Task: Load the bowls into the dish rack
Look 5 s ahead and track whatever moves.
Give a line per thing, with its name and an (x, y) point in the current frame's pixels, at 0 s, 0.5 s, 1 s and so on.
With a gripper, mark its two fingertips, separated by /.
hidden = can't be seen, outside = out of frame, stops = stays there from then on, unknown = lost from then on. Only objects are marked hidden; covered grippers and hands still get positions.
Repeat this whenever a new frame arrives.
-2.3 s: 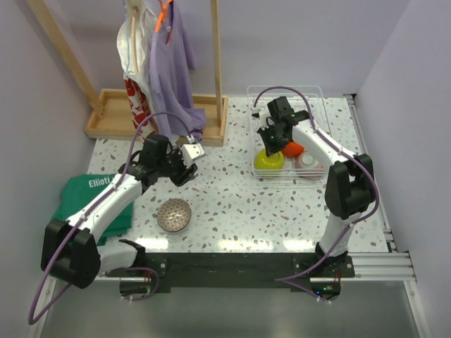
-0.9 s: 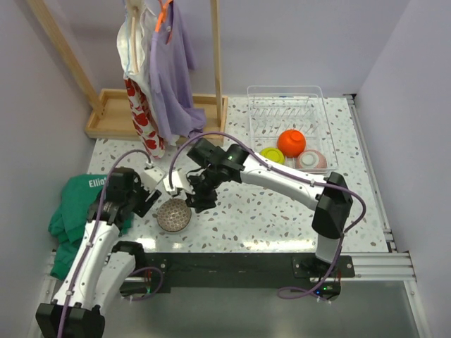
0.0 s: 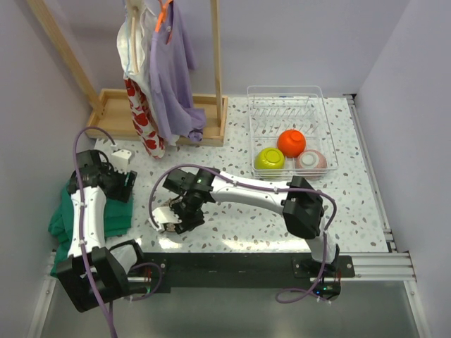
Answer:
brown patterned bowl: (174, 215) (174, 215) (174, 213) (175, 205) hidden hidden (285, 122) (299, 137) (297, 149) (299, 154) (301, 155)
robot's left gripper: (114, 189)/(131, 195) (118, 191)/(133, 196) (119, 190)/(134, 196) (119, 187)/(135, 192) (130, 183)/(140, 193) (185, 186)/(186, 197) (225, 174)/(225, 174) (256, 150)/(256, 150) (275, 145)/(275, 145) (285, 154)/(285, 154) (287, 159)/(287, 159)
robot's right gripper: (189, 230)/(183, 222) (188, 228)/(183, 222) (183, 224)/(183, 224) (183, 217)/(183, 216) (197, 189)/(197, 189) (256, 138)/(256, 138) (284, 119)/(285, 119) (305, 130)/(305, 130) (304, 146)/(304, 146) (306, 147)/(306, 147) (308, 147)/(308, 147)

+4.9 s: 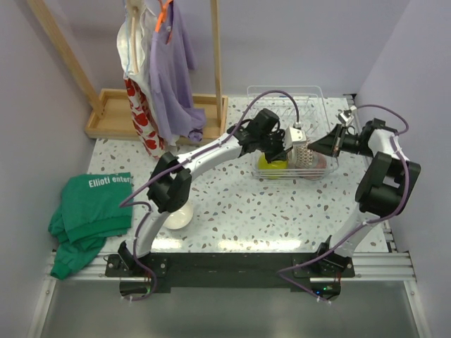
brown patterned bowl: (302, 155) (298, 156) (301, 158) (305, 158) (307, 159) (306, 159) (305, 159) (307, 160) stops
robot's left gripper: (287, 159)/(287, 159) (289, 157)/(289, 157) (289, 159)/(289, 159) (302, 158)/(302, 158) (315, 154)/(315, 154) (305, 130)/(305, 130) (265, 159)/(265, 159) (262, 164)/(262, 164) (262, 164)/(262, 164) (251, 148)/(253, 155) (192, 170)/(196, 185)
robot's right gripper: (308, 147)/(308, 147) (305, 153)/(305, 153) (309, 155)/(311, 156) (321, 146)/(328, 145) (324, 150)/(332, 150) (325, 152)/(325, 152) (302, 160)/(302, 160) (308, 157)/(308, 157) (315, 154)/(315, 154) (314, 144)/(319, 142) (273, 159)/(282, 150)

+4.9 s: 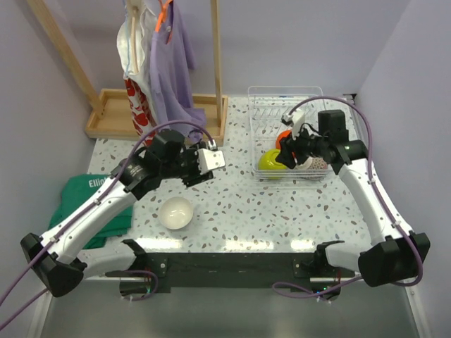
white bowl: (175, 213) (175, 213) hidden hidden (216, 182) (271, 163) (297, 144) (299, 149) (297, 154) (294, 152) (288, 150)
robot's left gripper: (205, 159)/(209, 175) (184, 208)/(183, 222) (180, 220)/(179, 233) (182, 226)/(182, 228) (200, 209)/(200, 209) (270, 172)/(270, 172) (295, 153)/(295, 153) (293, 156)/(293, 156) (291, 158)/(291, 158) (290, 158)/(290, 158) (283, 162)/(283, 163)
robot's right gripper: (277, 158)/(285, 149) (279, 149)/(289, 139) (296, 151)/(309, 142) (302, 154)/(315, 145) (307, 155)/(319, 150) (313, 145)/(313, 145) (322, 140)/(322, 140) (317, 143)/(317, 143) (316, 151)/(316, 151) (309, 161)/(309, 161) (299, 161)/(299, 161)

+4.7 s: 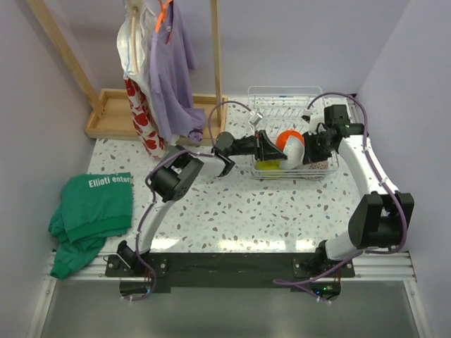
brown patterned bowl: (310, 161) (310, 161) (310, 161) (310, 161) (310, 161) (309, 161) (304, 162) (301, 162) (297, 162) stops
white bowl: (292, 152) (285, 149) (284, 151) (287, 150) (288, 150) (285, 152) (276, 156) (273, 155) (266, 157) (263, 156) (256, 157)
white wire dish rack: (292, 132) (292, 132) (292, 132) (292, 132) (292, 132) (291, 132) (286, 133) (284, 133) (280, 133) stops
lime green bowl: (269, 162) (267, 161) (267, 161) (267, 161) (267, 161) (266, 161) (258, 160) (256, 160) (253, 160) stops
orange bowl: (291, 143) (291, 143) (291, 143) (291, 143) (291, 143) (290, 143) (285, 144) (283, 143) (280, 143) stops
robot's left gripper: (287, 158)/(287, 158) (281, 162)/(281, 163) (280, 160)/(280, 160) (284, 157)/(284, 157) (288, 154)/(288, 154) (281, 156)/(281, 156) (272, 160)/(272, 162) (266, 149)/(270, 152) (252, 138)/(260, 145) (236, 143)/(244, 150) (224, 152)/(231, 159)
robot's right gripper: (303, 162)/(303, 162) (297, 159)/(297, 159) (298, 153)/(298, 153) (300, 151)/(300, 151) (301, 150)/(301, 150) (297, 150)/(297, 150) (291, 150)/(291, 150) (290, 149)/(290, 149) (285, 153)/(285, 153) (272, 153)/(272, 153) (256, 150)/(256, 150)

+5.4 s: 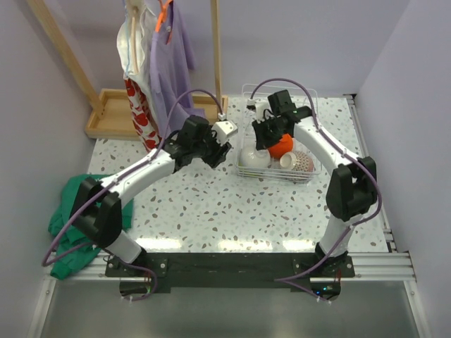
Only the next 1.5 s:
robot's left gripper: (217, 149)/(225, 159) (200, 161)/(209, 185) (170, 169)/(183, 191) (151, 167)/(170, 184)
robot's right gripper: (258, 148)/(258, 148) (279, 157)/(302, 148) (301, 164)/(328, 161) (319, 169)/(349, 168)

